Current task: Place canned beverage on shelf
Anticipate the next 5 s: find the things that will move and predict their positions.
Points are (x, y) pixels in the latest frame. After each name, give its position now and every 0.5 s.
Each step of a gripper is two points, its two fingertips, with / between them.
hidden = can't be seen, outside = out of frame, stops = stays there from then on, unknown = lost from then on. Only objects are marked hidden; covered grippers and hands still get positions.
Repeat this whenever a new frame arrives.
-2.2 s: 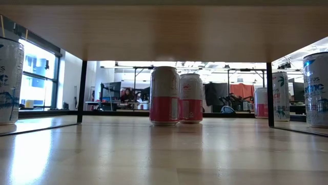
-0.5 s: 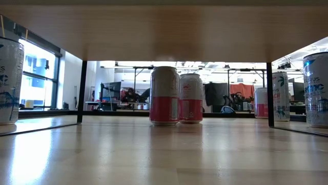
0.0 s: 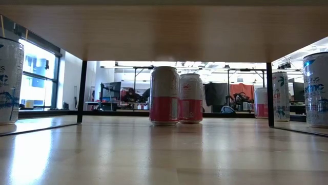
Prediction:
black robot gripper: outside outside outside outside outside outside outside (244, 78)/(261, 74) (244, 82)/(261, 81) (241, 85)/(257, 84) (245, 89)/(260, 86)

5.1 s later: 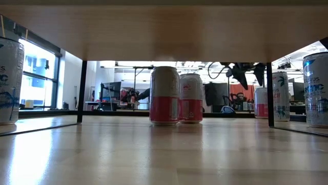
black robot gripper: (247, 90)/(261, 86) (241, 90)/(257, 87) (241, 90)/(256, 86) (241, 90)/(256, 86) (243, 90)/(256, 87) (244, 90)/(251, 87) (246, 83)/(249, 82) (258, 79)/(259, 78) (257, 81)/(258, 81) (258, 86)/(260, 85) (257, 87)/(259, 86)

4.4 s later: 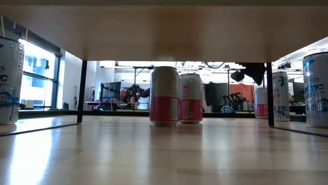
pink and white beverage can: (263, 103) (262, 103) (262, 103) (261, 103) (259, 103) (257, 103) (258, 103) (258, 103) (256, 103) (253, 103) (253, 103)
black robot gripper: (258, 86)/(260, 85) (258, 87)/(259, 86) (257, 88)/(258, 87) (256, 88)/(257, 88) (254, 88)/(255, 88) (252, 88)/(254, 88) (252, 88)/(254, 88) (252, 88)/(254, 88) (250, 88)/(252, 88) (247, 87)/(249, 87) (246, 86)/(247, 86)

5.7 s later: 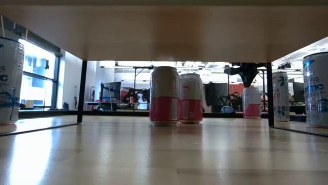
pink and white beverage can: (252, 103) (245, 103) (246, 103) (246, 103) (246, 103) (246, 103) (246, 103) (247, 103) (246, 102) (245, 102) (243, 102)
black robot gripper: (246, 88)/(248, 88) (243, 88)/(245, 87) (240, 79)/(242, 79) (237, 81)/(243, 80) (239, 88)/(254, 86) (240, 95)/(255, 92) (241, 95)/(251, 92) (243, 94)/(252, 92) (244, 93)/(251, 91) (242, 94)/(249, 92) (239, 96)/(248, 94)

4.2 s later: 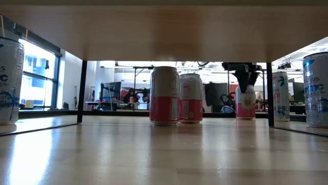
pink and white beverage can: (245, 102) (244, 102) (243, 102) (241, 102) (242, 102) (233, 71) hidden hidden hidden hidden hidden
black robot gripper: (243, 93)/(250, 91) (241, 95)/(249, 93) (238, 97)/(248, 95) (236, 101)/(247, 97) (238, 101)/(248, 97) outside outside outside outside outside outside

